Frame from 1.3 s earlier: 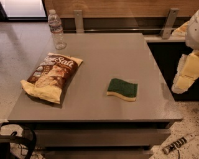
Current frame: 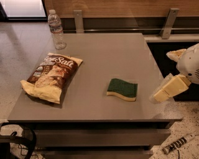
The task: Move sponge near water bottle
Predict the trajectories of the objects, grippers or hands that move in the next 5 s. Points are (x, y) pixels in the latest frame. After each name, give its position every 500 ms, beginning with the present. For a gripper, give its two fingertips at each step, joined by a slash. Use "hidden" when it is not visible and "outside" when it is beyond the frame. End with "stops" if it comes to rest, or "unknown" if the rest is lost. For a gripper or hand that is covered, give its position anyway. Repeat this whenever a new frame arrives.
green and yellow sponge: (122, 90) (122, 90) (122, 90) (122, 90) (122, 90) (122, 90) (122, 90) (121, 89) (121, 88) (122, 84) (127, 68)
robot gripper: (151, 100)/(167, 54) (135, 101)/(157, 62) (119, 95)/(147, 60) (117, 95)/(145, 60) (118, 100)/(144, 68) (117, 106)/(142, 78) (118, 101)/(140, 81) (118, 98)/(134, 83) (119, 96)/(132, 83) (120, 91)/(133, 79) (125, 75)/(137, 64)

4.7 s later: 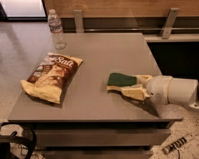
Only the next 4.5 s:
green and yellow sponge: (122, 83) (129, 61) (131, 47) (118, 40) (106, 36) (95, 35) (90, 37) (84, 39) stops
robot gripper: (121, 90)/(133, 77) (128, 67)/(139, 57) (128, 52)/(140, 44) (117, 43)/(127, 37) (104, 39)/(113, 33) (94, 39)/(102, 33) (89, 41)/(97, 35) (84, 42)/(92, 37) (82, 43)/(91, 37) (84, 43)/(93, 36)

